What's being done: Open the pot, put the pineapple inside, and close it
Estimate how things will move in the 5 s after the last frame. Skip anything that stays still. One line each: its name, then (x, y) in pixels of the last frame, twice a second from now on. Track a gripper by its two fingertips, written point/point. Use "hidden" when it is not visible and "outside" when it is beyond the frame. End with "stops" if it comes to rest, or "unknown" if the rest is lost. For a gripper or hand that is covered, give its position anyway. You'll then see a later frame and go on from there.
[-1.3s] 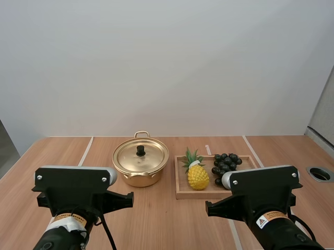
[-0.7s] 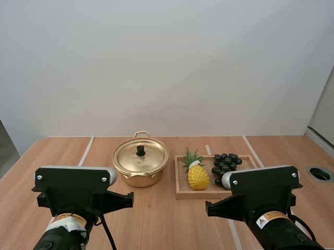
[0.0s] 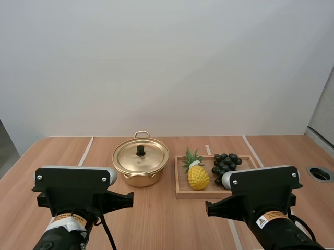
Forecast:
robot's left gripper: (100, 176)/(100, 176) (100, 176)/(100, 176) (100, 176)/(100, 176) (94, 168)/(94, 168) (73, 173)/(106, 174) (71, 164)/(106, 167) (49, 117)/(92, 130) (66, 101)/(108, 111) (135, 118)/(159, 123) (130, 134)/(151, 139) (129, 137)/(149, 143)
robot's right gripper: (234, 185)/(234, 185) (234, 185)/(234, 185) (233, 185)/(233, 185) (243, 183)/(243, 183) (232, 187)/(253, 187) (232, 183)/(265, 183) (251, 135)/(291, 131) (255, 138)/(296, 135) (256, 148)/(297, 147) stops

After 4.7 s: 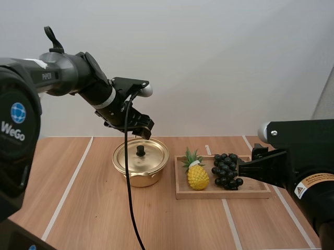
gold pot lid: (140, 155) (140, 155) (140, 155) (140, 155) (140, 155) (140, 155) (141, 155) (141, 155) (141, 151) (140, 141) (139, 104)
robot's left gripper: (129, 131)/(149, 137) (130, 140)/(148, 146) (131, 140)/(149, 146) (132, 142)/(150, 149) (133, 144)/(151, 151) (134, 144)/(151, 151) (134, 144)/(151, 151) (133, 149)/(150, 155) (136, 149)/(146, 154) (138, 136)/(145, 139) (123, 55)/(133, 58)
robot's right gripper: (257, 148)/(298, 148) (258, 148)/(299, 148) (258, 149)/(300, 149) (257, 148)/(298, 150) (257, 148)/(298, 150) (255, 126)/(297, 127) (236, 121)/(270, 116) (238, 90)/(274, 86) (237, 91)/(274, 86) (236, 97)/(272, 92) (236, 97)/(272, 92)

